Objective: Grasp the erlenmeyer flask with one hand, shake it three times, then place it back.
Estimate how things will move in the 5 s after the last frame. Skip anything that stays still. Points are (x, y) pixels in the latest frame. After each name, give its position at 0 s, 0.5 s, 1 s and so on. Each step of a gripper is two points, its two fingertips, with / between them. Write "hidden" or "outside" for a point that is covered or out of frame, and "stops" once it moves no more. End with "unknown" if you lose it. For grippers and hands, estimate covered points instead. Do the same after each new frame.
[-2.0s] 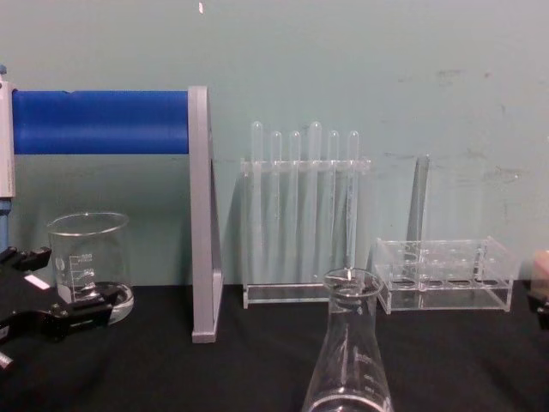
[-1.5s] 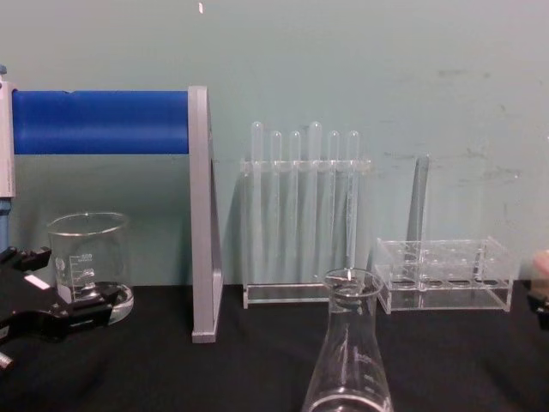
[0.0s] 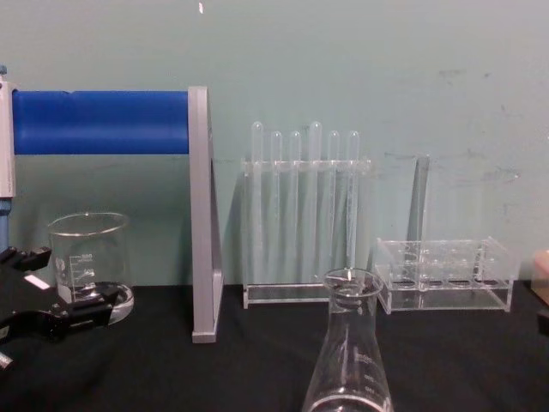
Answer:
robot's right gripper: (545, 317)/outside (514, 341)/outside (446, 362)/(493, 311) (401, 375)/(449, 328) (355, 354)/(405, 312) (318, 333)/(368, 295) (306, 329)/(355, 293) (309, 327)/(359, 292) (313, 331)/(364, 295) stops

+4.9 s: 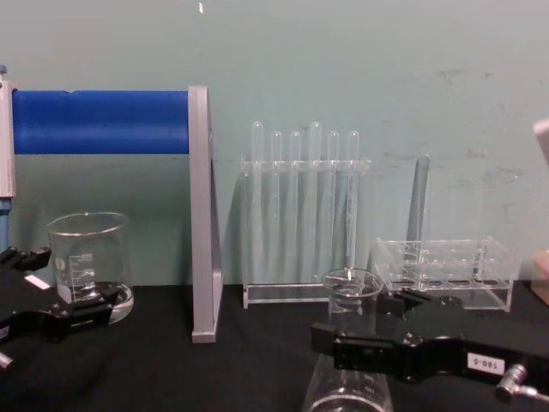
glass erlenmeyer flask: (348, 374) (348, 374) (348, 374) (352, 367) (377, 330) (424, 287) (454, 254) (350, 287) (323, 291) (435, 256) (528, 246)
robot's right gripper: (315, 331)/(366, 295) (318, 327)/(362, 296) (329, 319)/(352, 303) (329, 319)/(352, 303) (366, 254)/(392, 246) (445, 184)/(476, 181) (453, 189)/(485, 186) (340, 210)/(372, 202) (288, 228)/(320, 217) (421, 189)/(453, 183) (539, 185)/outside

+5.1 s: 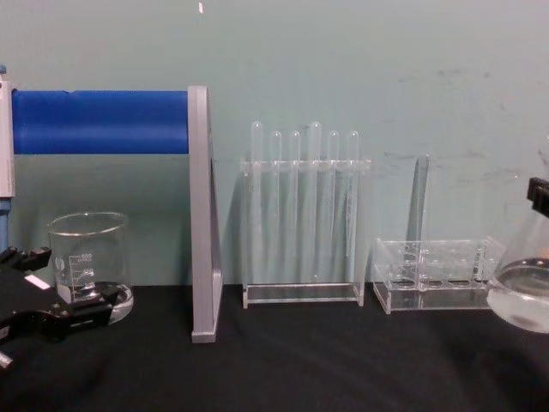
glass erlenmeyer flask: (544, 245) (415, 264) (344, 280) (396, 270) (459, 259) (430, 263) (380, 274) (372, 277) (466, 256) (526, 246) (435, 270)
robot's right gripper: (539, 186)/outside (417, 197)/(449, 191) (310, 218)/(341, 207) (378, 201)/(409, 193) (511, 193)/(546, 189) (495, 194)/(528, 189) (347, 213)/(378, 204) (342, 211)/(373, 203) (474, 190)/(507, 185) (519, 185)/outside (407, 211)/(438, 203)

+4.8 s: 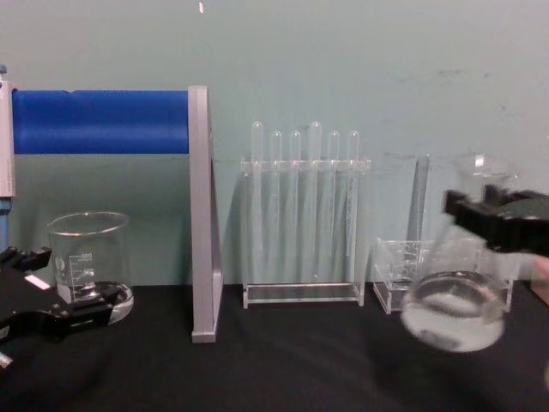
glass erlenmeyer flask: (461, 262) (395, 283) (399, 281) (399, 285) (407, 311) (402, 332) (394, 351) (389, 366) (389, 374) (392, 376) (394, 377)
robot's right gripper: (451, 198)/(483, 193) (384, 217)/(414, 209) (387, 215)/(418, 206) (386, 219)/(417, 210) (393, 245)/(421, 234) (387, 273)/(414, 259) (378, 296)/(403, 280) (371, 312)/(395, 295) (369, 322)/(393, 304) (373, 327)/(397, 309) (379, 328)/(403, 311)

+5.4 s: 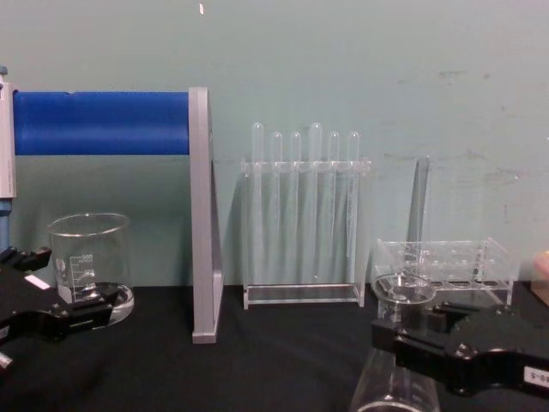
robot's right gripper: (379, 329)/(403, 312) (378, 330)/(402, 312) (378, 330)/(402, 313) (373, 337)/(406, 313) (364, 344)/(417, 305) (364, 341)/(417, 303) (407, 358)/(457, 314) (501, 313)/outside (519, 276)/outside (513, 294)/outside (513, 294)/outside

